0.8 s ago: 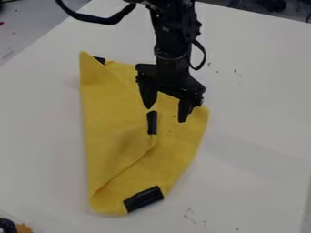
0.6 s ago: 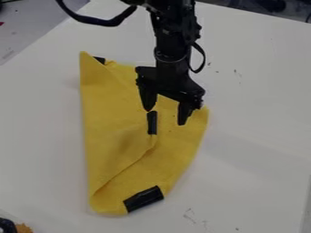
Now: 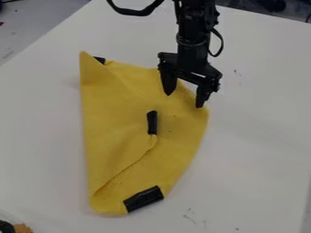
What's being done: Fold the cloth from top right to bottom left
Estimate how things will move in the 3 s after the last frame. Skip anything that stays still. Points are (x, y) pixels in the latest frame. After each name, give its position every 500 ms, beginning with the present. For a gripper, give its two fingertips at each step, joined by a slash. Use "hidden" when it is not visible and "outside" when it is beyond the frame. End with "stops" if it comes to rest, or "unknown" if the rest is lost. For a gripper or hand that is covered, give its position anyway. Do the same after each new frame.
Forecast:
yellow cloth with black tape: (137, 129) (137, 129) (137, 129) (134, 130) (131, 131) (124, 141) (116, 144)
black robot gripper: (168, 95)/(199, 108) (175, 87)/(204, 97) (171, 93)/(199, 100) (172, 96)/(189, 100) (173, 98)/(179, 100) (140, 106)/(147, 107) (95, 119)/(101, 120)

